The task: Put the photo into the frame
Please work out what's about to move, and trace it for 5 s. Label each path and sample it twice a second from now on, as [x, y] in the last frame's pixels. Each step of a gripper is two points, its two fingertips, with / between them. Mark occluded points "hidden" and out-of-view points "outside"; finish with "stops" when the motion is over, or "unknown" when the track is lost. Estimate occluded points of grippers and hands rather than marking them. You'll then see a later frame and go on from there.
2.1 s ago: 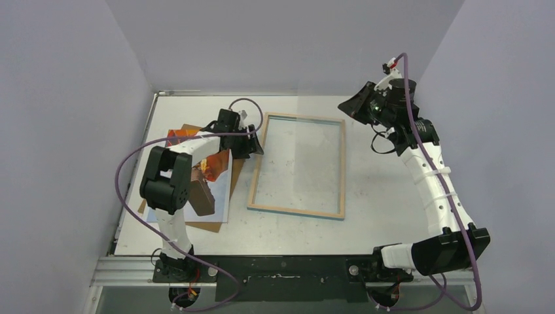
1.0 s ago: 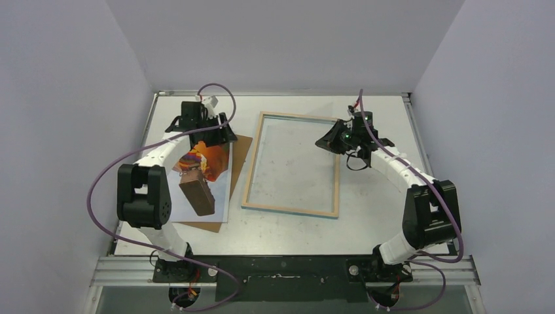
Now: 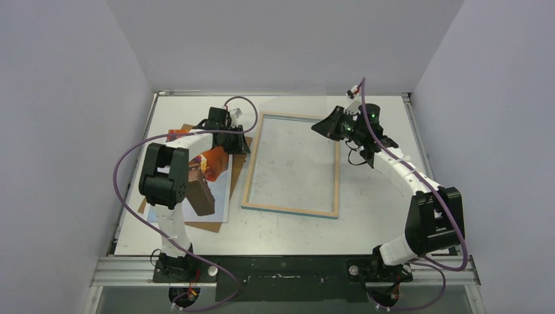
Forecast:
clear glass pane: [291, 145] [292, 148] [293, 154] [293, 156] [293, 155] [294, 158] [294, 161] stops
robot's right gripper: [313, 127]/[314, 127] [315, 134]/[316, 134] [318, 141]/[318, 142] [318, 143]/[319, 144] [318, 140]/[318, 141] [318, 143]/[319, 143] [319, 144]/[320, 145] stops

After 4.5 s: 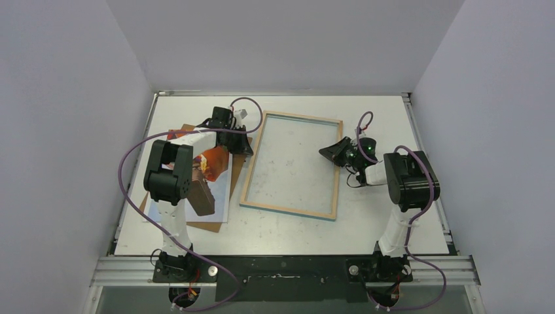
robot's right gripper: [320, 151]/[321, 151] [319, 148]/[320, 149] [318, 147]/[319, 148] [317, 140]/[318, 141] [317, 139]/[318, 140] [317, 138]/[318, 138] [316, 139]/[317, 140] [315, 138]/[319, 140] [301, 134]/[322, 139] [304, 139]/[326, 141] [306, 142]/[329, 142]

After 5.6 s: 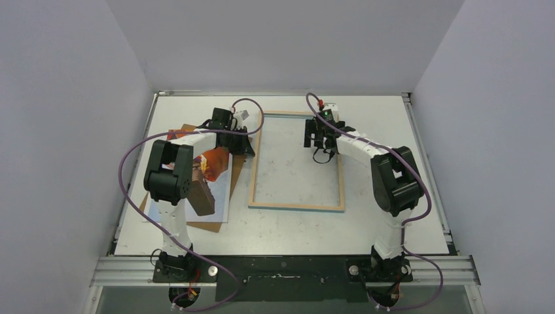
robot's left gripper: [254, 154]/[255, 154] [254, 155]/[255, 155] [254, 155]/[255, 155] [254, 155]/[255, 155] [254, 155]/[255, 155] [254, 155]/[255, 155] [221, 135]/[228, 133] [158, 148]/[165, 145] [162, 160]/[166, 159] [162, 160]/[164, 160] [161, 166]/[163, 166]
robot's right gripper: [309, 143]/[331, 144] [311, 144]/[333, 145] [312, 145]/[334, 146] [315, 146]/[337, 147] [319, 145]/[341, 146] [313, 141]/[335, 142] [276, 133]/[299, 132] [228, 144]/[248, 141] [225, 148]/[240, 147] [224, 148]/[234, 148] [221, 146]/[230, 147]

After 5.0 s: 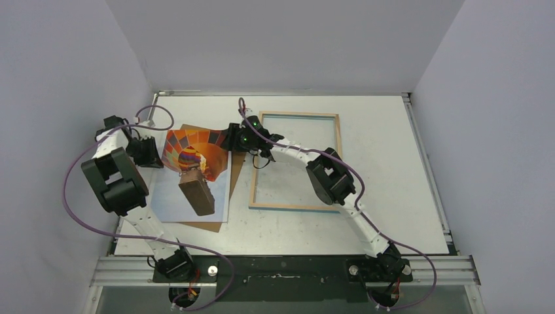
hot-air balloon photo: [193, 175] [205, 149] [216, 123] [229, 127] [246, 149] [271, 192] [277, 200] stops
robot's left gripper: [161, 166]/[163, 166] [162, 166]/[164, 165] [158, 127]/[165, 126] [171, 97]/[180, 98] [155, 106]/[165, 104] [188, 126]/[196, 126] [199, 131]/[207, 131] [215, 142]/[222, 144] [231, 151]/[237, 154] [242, 160]/[248, 163] [245, 165]/[251, 169]
robot's right gripper: [221, 146]/[230, 147] [224, 147]/[226, 147] [227, 111]/[229, 111] [260, 61]/[262, 59] [240, 176]/[241, 174] [247, 211]/[247, 209] [270, 224]/[283, 198] [310, 223]/[334, 226] [322, 223]/[342, 235] [319, 212]/[336, 223] [317, 212]/[336, 221]

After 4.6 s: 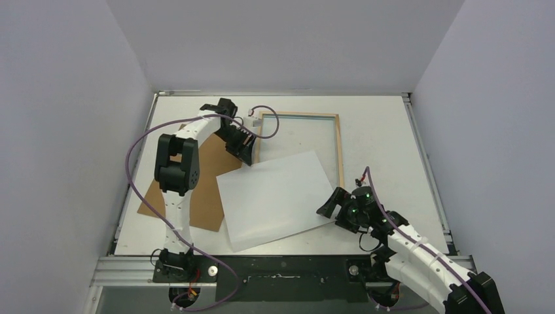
hot-air balloon photo: [277, 200] [276, 200] [274, 202] [271, 196] [264, 180] [256, 178] [238, 170] [246, 176] [254, 176] [257, 177] [261, 177]
robot's left gripper: [244, 160]/[251, 164] [245, 166]/[250, 169] [246, 170]/[248, 172] [246, 165]/[247, 165] [232, 145]/[233, 145] [217, 151]/[218, 150] [198, 152]/[199, 151] [204, 166]/[205, 165] [212, 171]/[213, 170] [216, 174]/[217, 173] [221, 176]/[221, 175]
robot's right gripper: [318, 212]/[336, 222] [317, 212]/[336, 221] [317, 211]/[335, 219] [315, 209]/[334, 217] [312, 197]/[330, 205] [307, 191]/[323, 198] [282, 191]/[298, 197] [281, 210]/[296, 216] [273, 220]/[289, 223] [278, 218]/[294, 222] [278, 211]/[294, 216]

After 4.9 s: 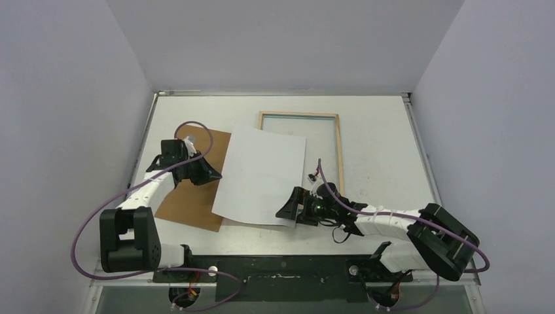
hot-air balloon photo: [260, 177] [265, 174] [269, 172] [280, 169] [286, 169] [296, 169] [298, 163] stops
robot's left gripper: [220, 176]/[221, 175] [227, 177]/[228, 177] [232, 174]/[232, 173] [244, 157]/[245, 156] [242, 150]/[246, 150] [241, 155]/[245, 154] [248, 162]/[251, 162] stops
robot's right gripper: [277, 214]/[293, 219] [281, 198]/[293, 202] [294, 193]/[297, 194] [311, 190]/[313, 190] [320, 185]/[322, 186] [328, 190]/[330, 190] [329, 187]/[331, 187] [328, 186]/[329, 187] stops

